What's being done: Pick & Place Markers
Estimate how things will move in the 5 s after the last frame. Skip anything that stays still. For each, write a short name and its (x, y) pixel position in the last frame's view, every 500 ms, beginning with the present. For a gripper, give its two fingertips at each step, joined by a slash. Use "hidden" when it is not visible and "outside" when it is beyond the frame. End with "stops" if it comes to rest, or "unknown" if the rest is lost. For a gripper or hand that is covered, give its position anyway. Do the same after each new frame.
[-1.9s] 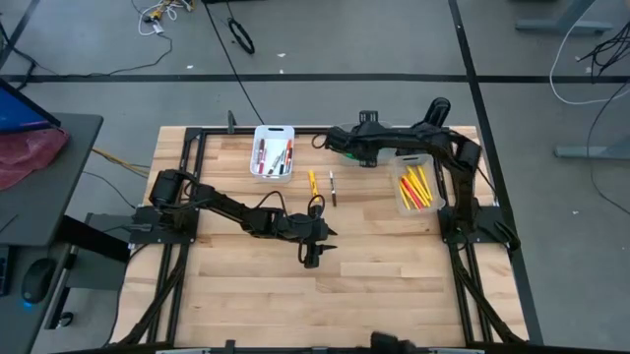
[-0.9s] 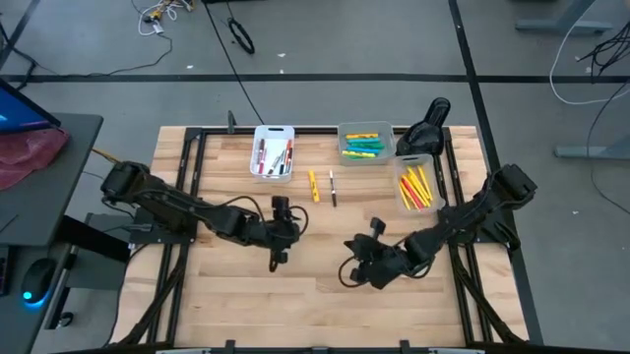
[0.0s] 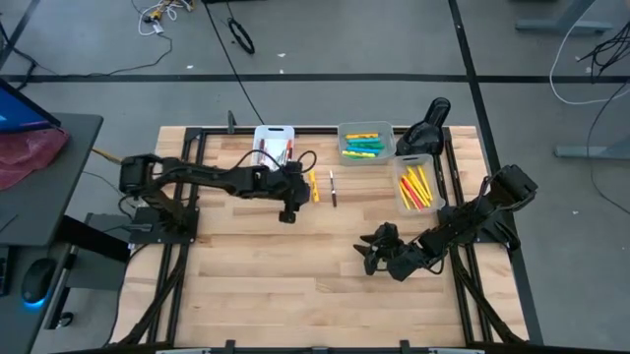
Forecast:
black and white pen: (333, 189) hidden hidden (331, 190) (329, 192) (309, 177) (290, 162) (277, 154) (273, 154) (270, 154) hidden
yellow marker: (313, 186) hidden hidden hidden hidden hidden hidden (295, 193) stops
robot's left gripper: (309, 188)/(307, 200) (334, 201)/(328, 217) (342, 195)/(336, 210) (337, 191)/(332, 204) (337, 196)/(333, 203) (339, 201)/(338, 203) (339, 185)/(339, 187) (274, 132)/(275, 134) (275, 141)/(277, 142) (276, 143)/(279, 145) (275, 146)/(279, 149)

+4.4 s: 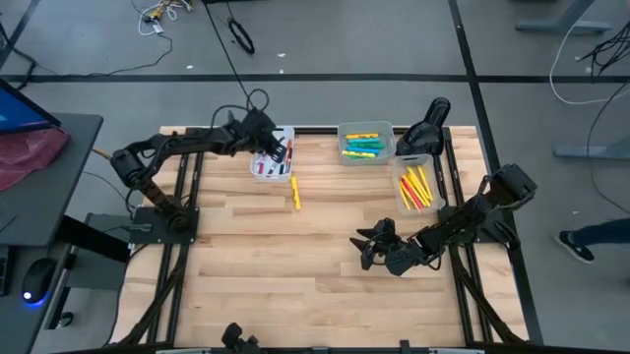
yellow marker: (295, 193) (295, 193) (295, 193) (295, 193) hidden hidden hidden (304, 209) (332, 226) (341, 241) (341, 243)
robot's left gripper: (277, 144)/(279, 145) (276, 145)/(279, 147) (286, 146)/(291, 153) (308, 208)/(304, 218) (308, 208)/(300, 223) (300, 197)/(291, 207) (299, 201)/(294, 207) (312, 215)/(309, 219) (341, 230)/(339, 234) (349, 240)/(346, 245) (348, 243)/(346, 248)
robot's right gripper: (350, 239)/(356, 231) (350, 239)/(356, 231) (350, 239)/(356, 231) (350, 239)/(356, 231) (349, 236)/(355, 228) (348, 236)/(354, 228) (348, 236)/(354, 228) (347, 242)/(353, 233) (349, 246)/(355, 237) (332, 240)/(338, 228) (331, 241)/(337, 229)

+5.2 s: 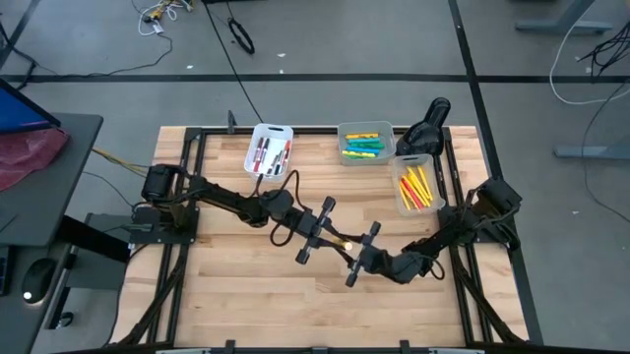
yellow marker: (341, 243) (345, 239) (356, 220) hidden hidden hidden hidden hidden hidden (370, 140) (370, 140)
robot's left gripper: (348, 243)/(346, 248) (350, 239)/(345, 249) (340, 212)/(335, 230) (339, 216)/(335, 232) (340, 236)/(334, 251) (341, 239)/(335, 254) (341, 238)/(336, 254) (342, 237)/(336, 253) (342, 237)/(336, 253) (343, 236)/(338, 252) (347, 228)/(344, 244)
robot's right gripper: (331, 244)/(336, 233) (331, 244)/(332, 240) (346, 225)/(348, 222) (359, 164)/(361, 161) (361, 145)/(362, 142) (374, 148)/(376, 144) (373, 146)/(376, 141) (368, 138)/(371, 134) (350, 172)/(350, 172) (379, 217)/(379, 217) (394, 223)/(394, 223)

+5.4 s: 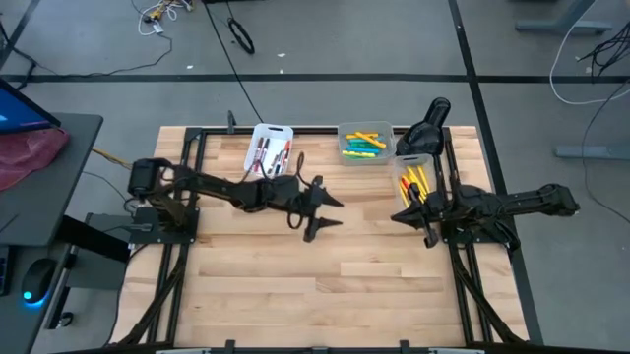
robot's left gripper: (344, 208)/(343, 225) (324, 177)/(324, 194) (295, 158)/(298, 174) (285, 159)/(288, 174) (285, 157)/(287, 169) (270, 148)/(270, 148) (250, 162)/(251, 162) (245, 181)/(245, 181) (245, 193)/(245, 193) (246, 204)/(246, 204) (246, 203)/(246, 204)
robot's right gripper: (392, 219)/(392, 219) (388, 211)/(388, 211) (388, 212)/(387, 210) (388, 212)/(388, 210) (396, 205)/(395, 203) stops

